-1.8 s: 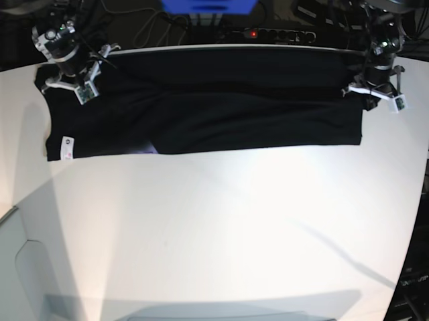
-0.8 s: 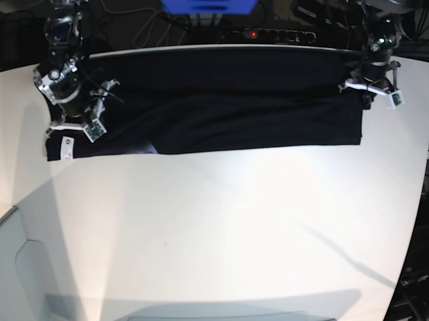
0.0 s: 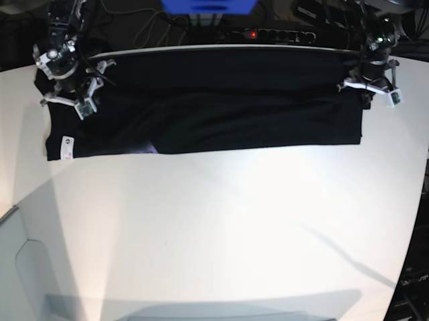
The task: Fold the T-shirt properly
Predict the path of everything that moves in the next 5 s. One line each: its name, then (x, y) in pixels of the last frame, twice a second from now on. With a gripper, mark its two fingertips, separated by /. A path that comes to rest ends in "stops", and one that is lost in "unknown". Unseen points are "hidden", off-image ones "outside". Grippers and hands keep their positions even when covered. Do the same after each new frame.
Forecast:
black T-shirt: (200, 102) (200, 104) (200, 104) (200, 105) (200, 107) (200, 109) (176, 111) (163, 112) (157, 114) stops
robot's left gripper: (364, 102)/(363, 102) (373, 95)/(353, 103) (378, 88)/(357, 98) (370, 91)/(349, 99) (363, 96)/(358, 98) (360, 113)/(358, 113) (262, 119)/(260, 118) (189, 121)/(187, 120) (173, 116)/(171, 115) (169, 125)/(167, 123) (185, 145)/(162, 130)
robot's right gripper: (99, 102)/(87, 109) (101, 103)/(90, 110) (102, 103)/(90, 110) (102, 103)/(90, 110) (101, 105)/(90, 112) (101, 110)/(90, 116) (101, 112)/(90, 118) (105, 112)/(93, 118) stops

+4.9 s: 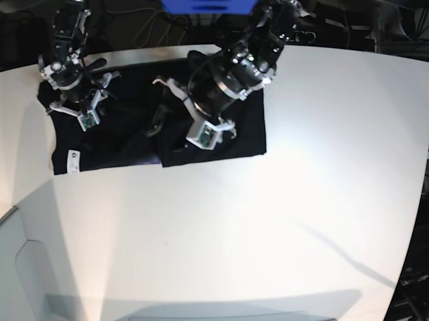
robot's left gripper: (174, 143)/(152, 128) (242, 137)/(220, 129) (156, 110)/(140, 90) (265, 148)/(242, 137) (322, 143)/(299, 138) (316, 120)/(294, 117) (293, 123)/(272, 120) (289, 123)/(268, 119) (289, 121)/(268, 118) stops
robot's right gripper: (105, 112)/(93, 118) (105, 114)/(93, 120) (93, 125)/(81, 130) (67, 136)/(49, 139) (72, 131)/(54, 133) (72, 135)/(60, 136) (62, 133)/(61, 134) (63, 140)/(61, 140) (63, 136)/(57, 137) (63, 146)/(44, 146) (61, 143)/(43, 142)

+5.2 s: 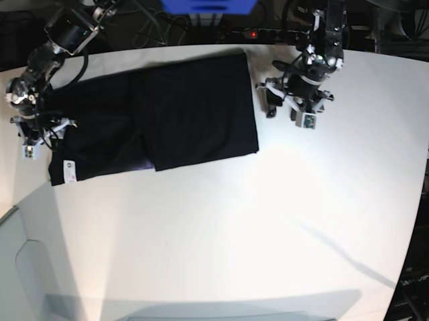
black T-shirt: (153, 116) (151, 116) (146, 115) (149, 116) (169, 115) (189, 115) (193, 115) (197, 115) stops
robot's left gripper: (290, 118)/(269, 115) (290, 118)/(269, 115) (290, 119)/(269, 116) (262, 134)/(251, 132) (241, 130)/(241, 130) (242, 130)/(242, 130) (243, 129)/(242, 129) (252, 127)/(252, 127) (287, 122)/(287, 122) (326, 124)/(326, 124) (326, 124)/(326, 124)
robot's right gripper: (63, 143)/(46, 141) (61, 144)/(58, 143) (55, 136)/(52, 136) (74, 148)/(71, 149) (150, 136)/(147, 138) (219, 120)/(217, 123) (231, 120)/(229, 123) (246, 114)/(235, 129) (229, 134)/(213, 152) (187, 125)/(169, 139) (226, 71)/(215, 92)

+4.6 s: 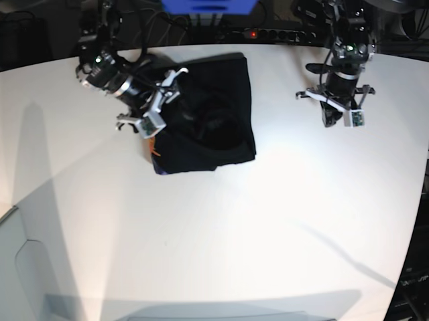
robot's left gripper: (326, 124)/(326, 124) (326, 124)/(326, 124) (317, 122)/(316, 122) (299, 129)/(285, 132) (235, 126)/(220, 125) (227, 122)/(227, 122) (242, 114)/(241, 113) (327, 121)/(326, 121) (339, 119)/(338, 119) (342, 120)/(340, 120) (336, 121)/(325, 123)
robot's right gripper: (192, 117)/(175, 131) (232, 70)/(221, 91) (202, 113)/(186, 131) (188, 131)/(171, 147) (165, 153)/(146, 167) (165, 152)/(146, 165) (168, 148)/(149, 162) (217, 122)/(201, 140) (241, 74)/(231, 94) (243, 87)/(233, 110) (147, 154)/(128, 166)

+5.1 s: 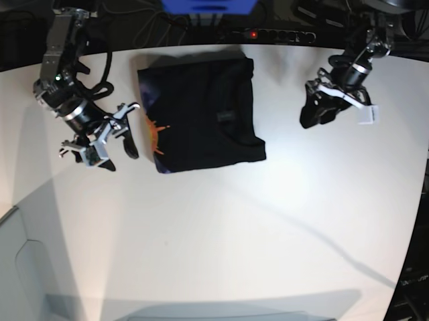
black T-shirt: (200, 114) (200, 114) (200, 114) (200, 114) (200, 114) (197, 115) (190, 119) (184, 121) (173, 123) (169, 130) (168, 132)
robot's left gripper: (321, 123)/(305, 125) (259, 121)/(242, 124) (267, 113)/(248, 116) (256, 114)/(237, 116) (256, 116)/(237, 118) (238, 116)/(231, 117) (231, 126)/(227, 125) (207, 149)/(205, 145) (164, 148)/(165, 143) (163, 163)/(166, 149) (150, 203)/(154, 176)
robot's right gripper: (137, 156)/(118, 168) (127, 147)/(107, 158) (127, 141)/(108, 151) (127, 141)/(108, 151) (128, 141)/(109, 151) (127, 142)/(108, 152) (112, 145)/(93, 154) (84, 144)/(65, 148) (65, 134)/(47, 134) stops

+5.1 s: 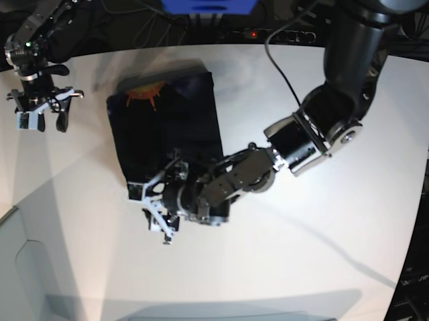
robot's left gripper: (151, 208)/(155, 180) (297, 239)/(279, 218) (348, 200)/(327, 185) (361, 179)/(340, 166) (359, 170)/(338, 158) (357, 167)/(336, 153) (364, 155)/(343, 142) (378, 87)/(378, 87) (346, 8)/(345, 8) outside outside
robot's right gripper: (65, 131)/(46, 130) (103, 130)/(102, 130) (117, 120)/(116, 120) (118, 113)/(117, 113) (150, 110)/(149, 110) (162, 103)/(161, 104) (154, 115)/(153, 115) (112, 68)/(111, 69) (95, 18)/(94, 18) (120, 5)/(119, 5) outside

